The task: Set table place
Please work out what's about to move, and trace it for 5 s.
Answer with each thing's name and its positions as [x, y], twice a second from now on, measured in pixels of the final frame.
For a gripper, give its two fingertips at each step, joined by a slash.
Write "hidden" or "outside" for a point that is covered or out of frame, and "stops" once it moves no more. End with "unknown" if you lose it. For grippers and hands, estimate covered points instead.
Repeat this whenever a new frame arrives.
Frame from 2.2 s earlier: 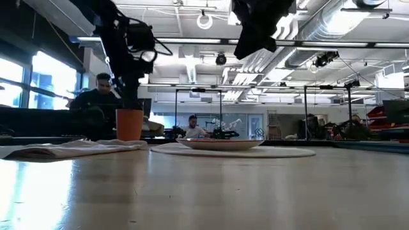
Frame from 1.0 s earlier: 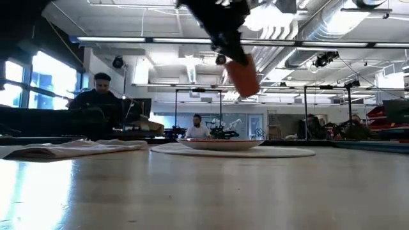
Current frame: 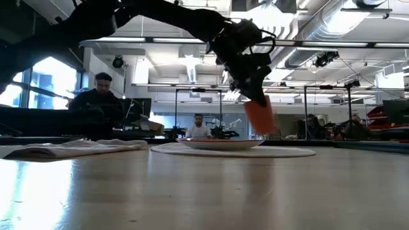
orange cup: [260, 115] [261, 121] [261, 126] [263, 128] [266, 129] stops
left gripper: [263, 107]/[267, 105] [263, 113]/[267, 111] [263, 118]/[267, 116] [266, 118]/[271, 116] [270, 116]/[275, 113] [269, 106]/[276, 103] [253, 86]/[259, 84] [193, 77]/[197, 73] [140, 111]/[144, 109] [87, 145]/[92, 144] [48, 128]/[52, 127]
right gripper: outside outside outside outside outside outside outside [295, 25]/[343, 22] [276, 37]/[323, 43] [257, 49]/[302, 64] [164, 70]/[242, 75]

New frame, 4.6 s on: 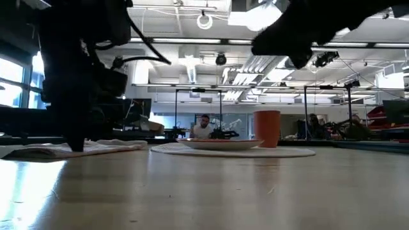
pink cloth napkin: [73, 149] [76, 153] [78, 156] [79, 158] [80, 158] [82, 158] [82, 158] [82, 158] [125, 103] [219, 78] [305, 81]
left gripper: [76, 152]/[82, 151] [41, 122]/[45, 120] [7, 92]/[7, 89] [4, 86]/[5, 82] [9, 85]/[12, 81] [14, 84]/[19, 80] [13, 83]/[18, 78] [12, 81]/[17, 77] outside [139, 66]/[144, 59] [135, 106]/[222, 99]
right gripper: [253, 51]/[298, 68] [142, 74]/[228, 77] [30, 98]/[158, 87] [10, 92]/[141, 76] [13, 80]/[136, 60] [16, 68]/[131, 43] [40, 111]/[108, 97] [64, 155]/[85, 150] [123, 66]/[134, 65] outside outside

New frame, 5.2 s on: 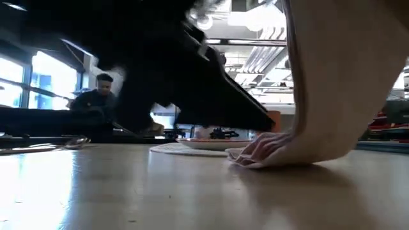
pink cloth napkin: [334, 84] [348, 82] [350, 84] [347, 84] [332, 104] [320, 146] [320, 168] [320, 168] [317, 128] [311, 98] [265, 73]
left gripper: [133, 132]/[273, 126] [128, 155]/[265, 161] [165, 147]/[284, 146] [188, 143]/[278, 134] [220, 113]/[260, 103] [242, 59]/[249, 52] [249, 43]/[256, 34] [238, 56]/[245, 47] [234, 41]/[241, 33] outside outside
right gripper: outside outside outside outside outside outside outside [316, 153]/[339, 167] [304, 74]/[316, 79] outside outside

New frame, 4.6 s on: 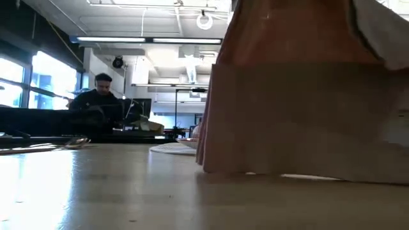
pink cloth napkin: [310, 93] [254, 69] [198, 45] [233, 80] [292, 123] [294, 122] [294, 124] [304, 122] [322, 118] [330, 113] [303, 102]
left gripper: outside outside outside outside [253, 78]/[260, 70] [259, 69]/[267, 60] [259, 60]/[268, 50] outside outside outside outside
right gripper: outside outside outside outside [300, 19]/[312, 26] [267, 29]/[285, 39] [276, 36]/[287, 44] outside outside outside outside

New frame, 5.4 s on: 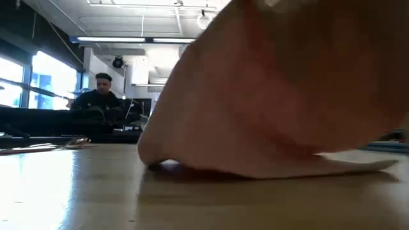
pink cloth napkin: [281, 93] [294, 97] [284, 87] [276, 70] [288, 82] [316, 125] [325, 137] [328, 140] [329, 137] [307, 128] [243, 109]
left gripper: outside [263, 19]/[277, 15] [223, 21]/[234, 15] [192, 19]/[201, 13] [188, 11]/[197, 8] outside outside [200, 37]/[206, 36] [222, 42]/[229, 41] [282, 94]/[292, 85] outside

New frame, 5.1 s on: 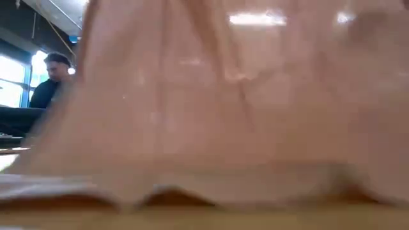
pink cloth napkin: [230, 105] [212, 78] [275, 72] [231, 126] [216, 148] [225, 151] [233, 153] stops
left gripper: outside outside outside [162, 60]/[166, 59] [156, 80]/[159, 79] [143, 91]/[147, 89] [121, 116]/[127, 115] [123, 139]/[128, 137] [125, 143]/[133, 139] [126, 146]/[135, 145] [133, 135]/[140, 133]
right gripper: outside outside outside [293, 59]/[297, 59] [292, 78]/[297, 80] [299, 85]/[303, 88] [304, 79]/[308, 82] [301, 78]/[306, 81] stops

